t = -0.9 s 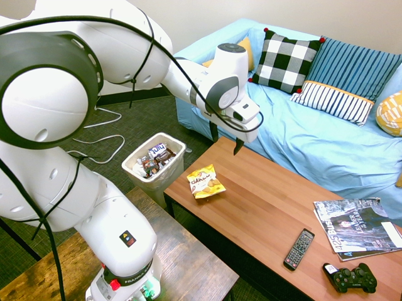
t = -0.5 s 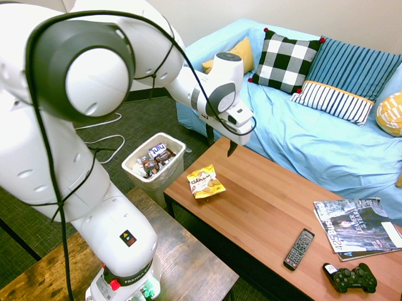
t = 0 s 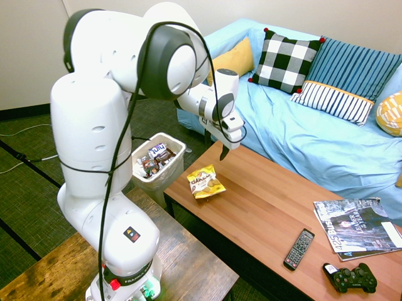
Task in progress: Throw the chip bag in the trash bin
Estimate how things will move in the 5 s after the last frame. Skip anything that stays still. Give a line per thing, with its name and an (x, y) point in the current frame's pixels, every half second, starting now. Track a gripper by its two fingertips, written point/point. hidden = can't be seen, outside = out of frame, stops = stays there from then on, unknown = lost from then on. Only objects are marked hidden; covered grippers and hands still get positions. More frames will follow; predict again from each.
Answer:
yellow chip bag: (205, 182) (205, 182) (205, 182) (206, 182) (207, 181) (209, 180) (212, 175) (188, 148) (166, 138) (157, 141) (158, 145)
gripper: (222, 158)/(210, 147) (216, 167)/(205, 157) (214, 175)/(203, 166) (212, 179)/(201, 169) (212, 179)/(203, 172) (211, 177)/(208, 174) (211, 168)/(211, 168) (187, 136)/(187, 136) (157, 127)/(157, 127) (148, 131)/(148, 131) (152, 130)/(152, 130)

